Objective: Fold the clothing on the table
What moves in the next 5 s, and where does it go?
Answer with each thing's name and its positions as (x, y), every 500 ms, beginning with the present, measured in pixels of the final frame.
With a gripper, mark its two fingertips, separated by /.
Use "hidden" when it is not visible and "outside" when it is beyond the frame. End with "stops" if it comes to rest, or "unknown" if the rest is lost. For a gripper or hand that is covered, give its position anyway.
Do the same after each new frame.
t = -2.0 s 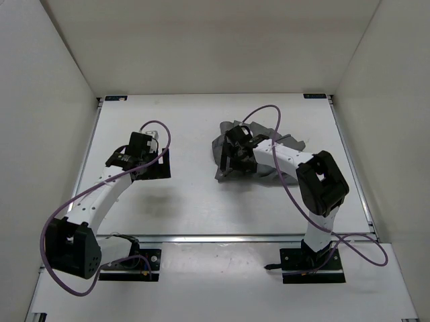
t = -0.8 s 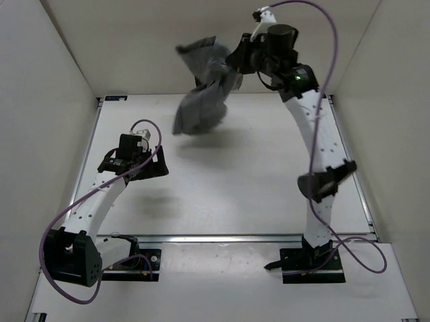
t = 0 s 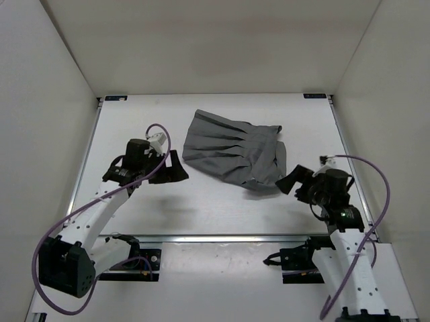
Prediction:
grey pleated skirt: (236, 151) (236, 151) (235, 152) (229, 158) (224, 164) (218, 166) (213, 168) (209, 168) (209, 168) (207, 169) (204, 169)
robot's left gripper: (170, 176)/(190, 174) (217, 123)/(235, 123) (258, 135)/(275, 137) (275, 144)/(275, 144) (226, 150)/(226, 150) (161, 161)/(182, 154) (180, 145)/(196, 140) (177, 143)/(194, 137) (175, 149)/(190, 144) (183, 151)/(185, 150) (182, 156)/(182, 156)
robot's right gripper: (276, 184)/(294, 191) (271, 164)/(292, 169) (290, 155)/(312, 162) (294, 161)/(316, 169) (287, 161)/(309, 167) (255, 174)/(275, 175) (247, 175)/(266, 176) (249, 173)/(268, 175) (245, 180)/(263, 181) (222, 202)/(240, 201) (201, 216)/(220, 217)

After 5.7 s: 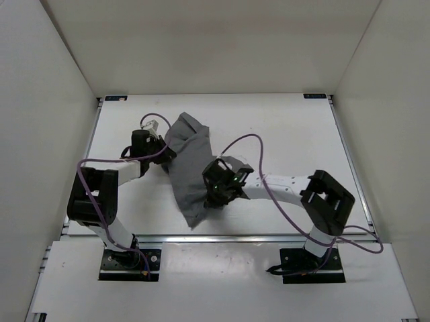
grey pleated skirt: (198, 170) (212, 161) (214, 167) (213, 168) (211, 168) (211, 164) (211, 164) (217, 152) (224, 132) (222, 148) (217, 176)
robot's left gripper: (174, 154)/(175, 154) (181, 156)/(181, 156) (183, 162)/(184, 162) (184, 165)/(185, 165) (176, 166)/(184, 164) (179, 163)/(179, 163) (191, 159)/(191, 159) (188, 131)/(188, 131) (184, 98)/(184, 98) (175, 188)/(175, 188) (178, 158)/(178, 158)
robot's right gripper: (207, 204)/(207, 204) (245, 185)/(259, 190) (238, 202)/(252, 206) (235, 204)/(237, 205) (237, 203)/(237, 203) (240, 201)/(241, 201) (258, 158)/(259, 158) (262, 130)/(262, 130) (283, 107)/(284, 107) (263, 205)/(264, 205) (264, 164)/(264, 164)

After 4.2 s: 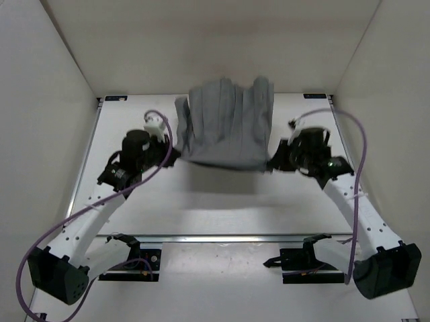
grey pleated skirt: (226, 125) (220, 159) (217, 181) (217, 192) (217, 202) (218, 201) (218, 201) (218, 201) (218, 200) (221, 196) (228, 182)
robot's left gripper: (180, 151)/(180, 151) (174, 184)/(174, 184) (185, 116)/(185, 116) (182, 125)/(182, 125) (172, 187)/(172, 187) (165, 185)/(185, 182) (184, 176)/(184, 176) (177, 194)/(177, 194) (171, 199)/(171, 199) (172, 206)/(172, 206) (199, 195)/(199, 195)
robot's right gripper: (270, 164)/(270, 164) (263, 194)/(263, 194) (271, 124)/(272, 124) (281, 132)/(282, 132) (264, 197)/(264, 197) (261, 183)/(266, 185) (260, 182)/(278, 185) (259, 205)/(278, 208) (263, 207)/(275, 209) (269, 203)/(270, 203) (257, 169)/(258, 169)

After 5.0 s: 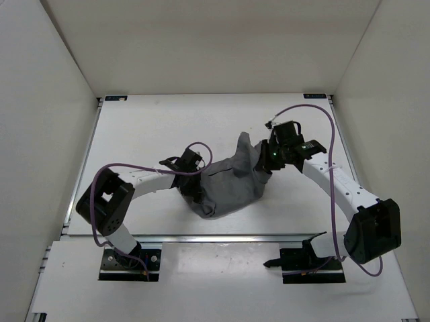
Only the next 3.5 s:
robot's left gripper: (199, 195)/(199, 195) (214, 185)/(214, 185) (213, 185)/(213, 185) (190, 176)/(192, 176) (209, 164)/(215, 164) (208, 185)/(209, 185) (192, 176)/(208, 176) (166, 157)/(188, 159)
robot's right gripper: (257, 169)/(258, 169) (222, 178)/(223, 178) (208, 180)/(221, 181) (237, 156)/(238, 156) (238, 185)/(238, 185) (239, 184)/(239, 184) (238, 171)/(250, 173) (255, 156)/(270, 157)

